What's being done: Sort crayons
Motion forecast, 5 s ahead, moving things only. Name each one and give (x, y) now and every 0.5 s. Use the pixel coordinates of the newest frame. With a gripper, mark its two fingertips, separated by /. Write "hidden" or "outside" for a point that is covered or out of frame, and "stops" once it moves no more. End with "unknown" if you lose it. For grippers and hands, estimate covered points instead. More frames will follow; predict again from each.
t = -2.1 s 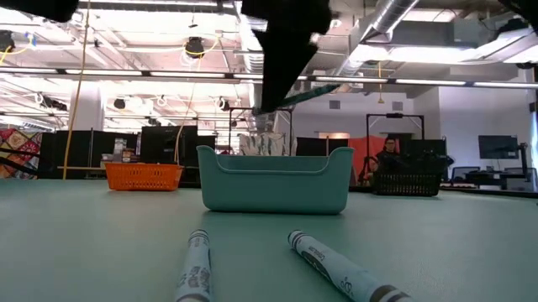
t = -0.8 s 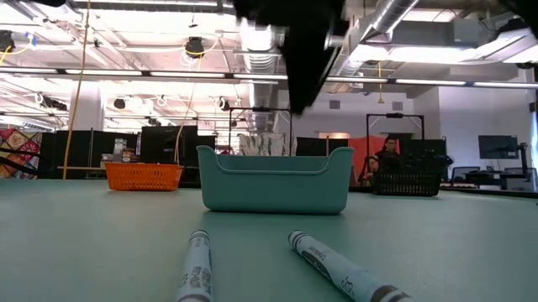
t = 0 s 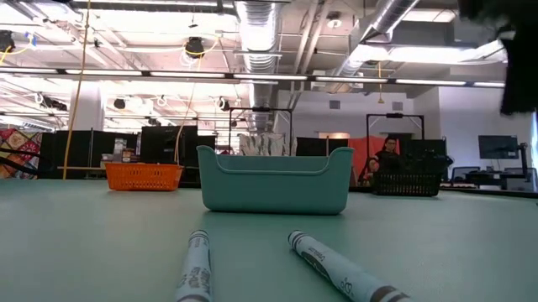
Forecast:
blue crayon: (196, 271) (196, 271) (196, 271) (196, 271) (196, 271) (185, 271) (172, 271) stops
blue crayon: (345, 273) (345, 273) (345, 273) (345, 273) (345, 273) (335, 272) (323, 272) stops
green crayon: hidden hidden hidden hidden hidden hidden (519, 206) (513, 207) (512, 207) (512, 207) (507, 208)
robot's left gripper: outside outside outside outside outside (126, 4)/outside (150, 13)/outside (153, 14)/outside (148, 13)/outside (148, 13)/outside (141, 11)/outside
robot's right gripper: (510, 109)/(520, 107) outside outside outside outside outside outside outside outside outside outside

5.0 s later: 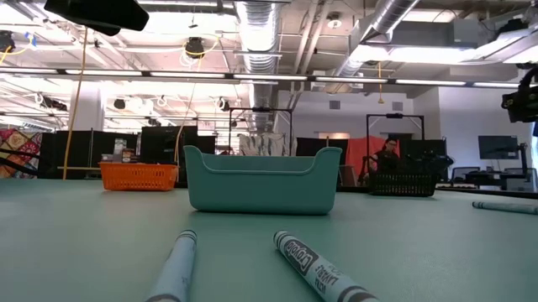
green crayon: (507, 208) (496, 209) (490, 209) stops
orange crayon: hidden (523, 205) (463, 146) (415, 100) hidden hidden hidden hidden hidden (177, 71) (150, 116)
robot's left gripper: (141, 11)/outside (141, 10)/outside (140, 14)/outside (164, 28)/(133, 17) outside outside outside outside outside (204, 44)/(204, 44) (160, 115)/(160, 115)
robot's right gripper: outside outside (533, 146)/(533, 146) (430, 98)/(430, 98) outside outside outside outside outside outside (335, 4)/(294, 28)

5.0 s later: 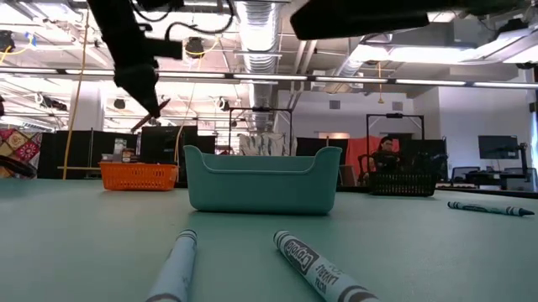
blue crayon: (176, 271) (176, 271) (176, 271) (176, 271) (176, 271) (176, 271) (176, 271) (176, 271) (176, 271) (170, 272) (151, 275)
orange crayon: (150, 116) (138, 133) (130, 152) (139, 154) hidden hidden hidden hidden hidden hidden hidden
robot's left gripper: (160, 115)/(160, 115) (146, 132)/(146, 132) (136, 154)/(136, 154) (151, 149)/(151, 149) (155, 148)/(153, 153) (174, 106)/(160, 103) (144, 71)/(75, 69) (162, 92)/(3, 102) (219, 177)/(89, 195) (176, 282)/outside outside
robot's right gripper: (335, 4)/(294, 28) (399, 59)/(314, 59) (355, 99)/(289, 90) (384, 119)/(310, 109) (464, 126)/(377, 115) outside/(481, 140) outside outside outside outside outside

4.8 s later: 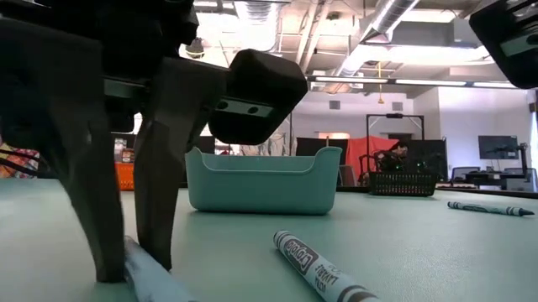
blue crayon: (151, 275) (150, 275) (183, 141) (241, 87) (270, 113) hidden hidden hidden hidden hidden hidden
blue crayon: (321, 272) (321, 272) (321, 272) (321, 272) (321, 272) (321, 272) (321, 272) (321, 272) (321, 272) (316, 273) (301, 276)
robot's left gripper: outside outside (129, 152)/(129, 152) (227, 70)/(227, 70) (262, 119)/(262, 119) (253, 134)/(245, 134) (260, 116)/(240, 115) (264, 20)/(218, 8) (265, 113)/(182, 116) (321, 259)/(221, 300) (257, 289)/(250, 291)

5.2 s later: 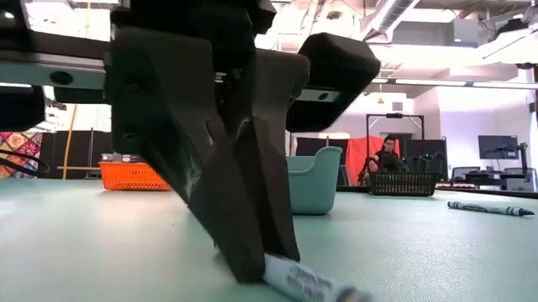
blue crayon: (293, 277) (296, 232) (299, 235) (299, 235) (294, 236) (297, 202) (295, 121) (284, 132) (269, 162) hidden hidden
robot's left gripper: (261, 281)/(259, 281) (290, 97)/(290, 97) (241, 104)/(237, 104) (313, 205)/(264, 218) (289, 258)/(283, 260) (303, 201)/(302, 201) (293, 118)/(293, 118) (292, 133)/(292, 133) (273, 162)/(272, 162) (277, 146)/(268, 145) outside
robot's right gripper: outside outside outside outside outside outside outside outside outside outside (534, 156)/outside

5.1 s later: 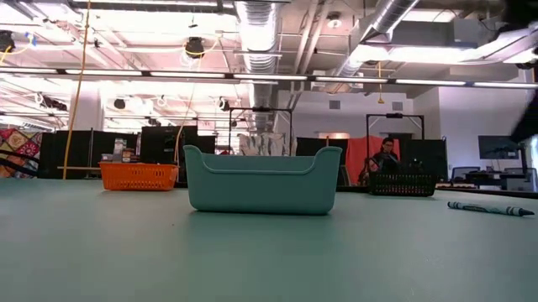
orange crayon: hidden hidden hidden hidden (529, 206) (515, 194) (421, 76) hidden hidden hidden hidden
robot's right gripper: (524, 142)/(532, 135) outside outside outside outside outside (436, 101)/(436, 101) outside outside outside outside

